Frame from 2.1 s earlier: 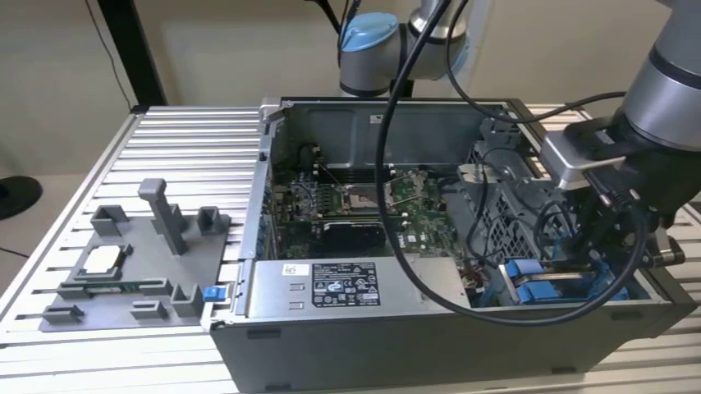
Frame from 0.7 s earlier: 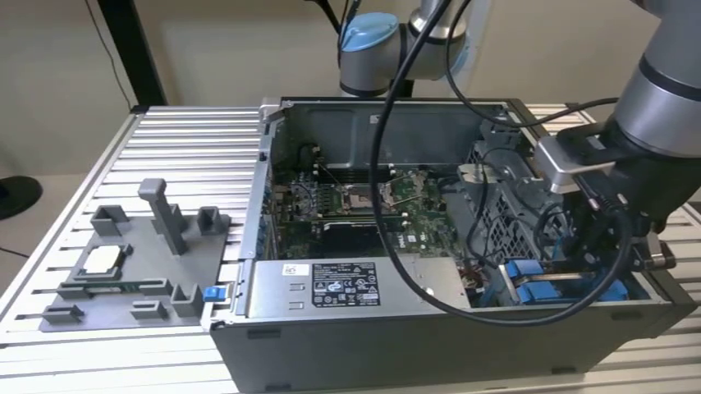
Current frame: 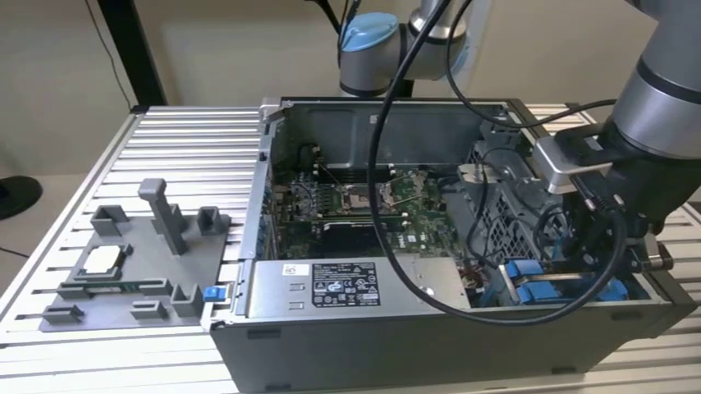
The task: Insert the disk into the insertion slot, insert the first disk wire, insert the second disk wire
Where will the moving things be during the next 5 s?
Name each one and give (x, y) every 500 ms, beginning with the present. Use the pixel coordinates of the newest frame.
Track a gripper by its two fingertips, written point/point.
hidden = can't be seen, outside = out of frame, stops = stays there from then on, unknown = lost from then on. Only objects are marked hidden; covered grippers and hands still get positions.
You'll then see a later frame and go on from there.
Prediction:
gripper: (576, 259)/(576, 259) (577, 259)/(577, 259) (577, 259)/(577, 259) (575, 261)/(575, 261) (574, 262)/(574, 262) (562, 226)/(598, 288) (564, 220)/(603, 286) (566, 217)/(605, 283) (569, 217)/(609, 283) (565, 218)/(603, 284) (563, 218)/(600, 284)

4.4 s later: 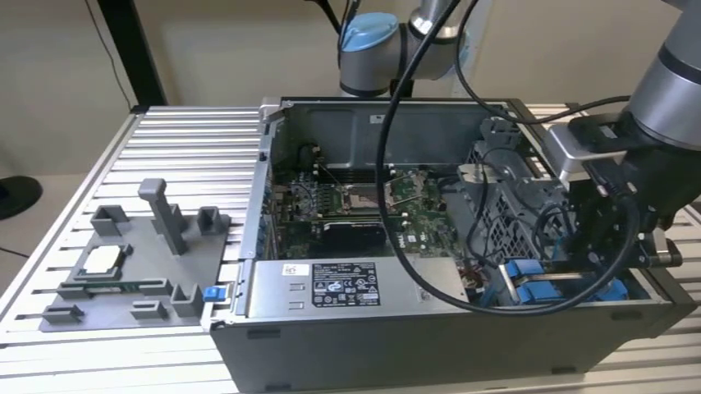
gripper: (566, 218)/(605, 284) (563, 219)/(601, 284) (563, 217)/(600, 283) (563, 218)/(600, 283) (574, 255)/(574, 255) (571, 258)/(571, 258) (570, 257)/(570, 257) (570, 253)/(570, 253) (575, 245)/(575, 245) (578, 243)/(578, 243) (579, 238)/(579, 238)

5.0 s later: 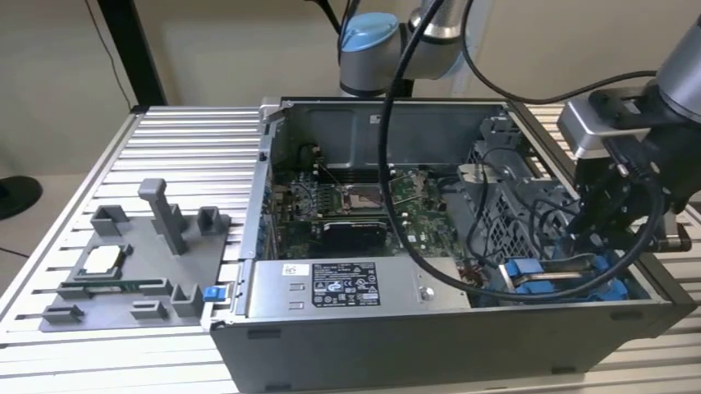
gripper: (579, 238)/(579, 238) (586, 224)/(586, 224) (587, 215)/(587, 215) (582, 216)/(582, 216) (580, 218)/(580, 218) (577, 221)/(577, 221) (563, 182)/(604, 253) (567, 179)/(607, 250) (578, 177)/(622, 248) (588, 175)/(636, 245) (585, 178)/(634, 248)

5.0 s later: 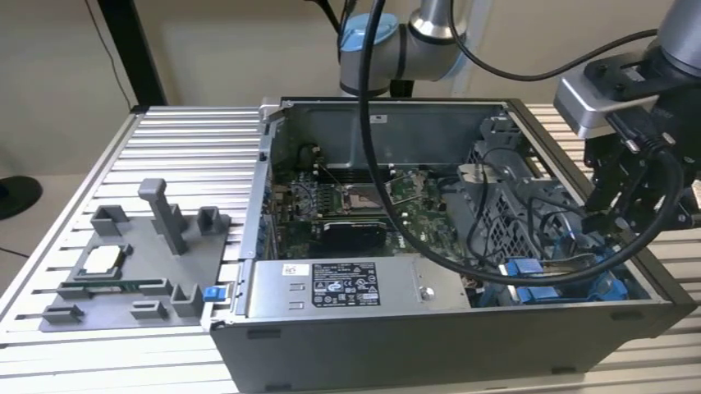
gripper: (585, 178)/(634, 248) (579, 179)/(628, 248) (594, 219)/(594, 219) (593, 220)/(593, 220) (597, 228)/(597, 228) (596, 234)/(596, 234) (592, 237)/(592, 237) (587, 241)/(587, 241) (586, 245)/(586, 245) (586, 249)/(586, 249) (583, 253)/(583, 253)

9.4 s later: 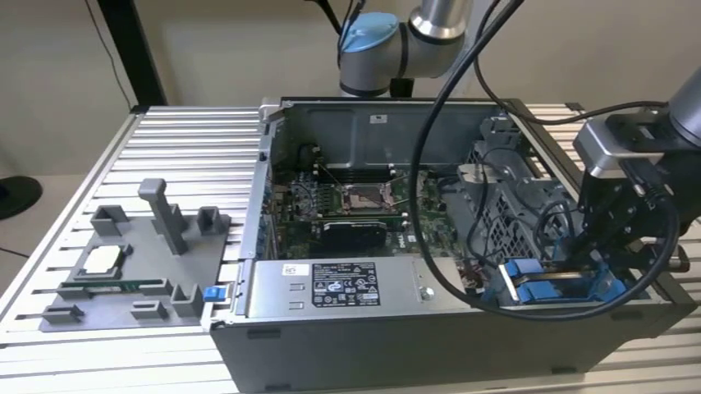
gripper: (580, 255)/(580, 255) (578, 257)/(578, 257) (577, 257)/(577, 257) (576, 208)/(612, 276) (585, 194)/(623, 263) (584, 192)/(623, 261) (597, 191)/(638, 259) (612, 191)/(654, 258) (613, 193)/(656, 260) (609, 196)/(653, 264) (604, 201)/(650, 269)

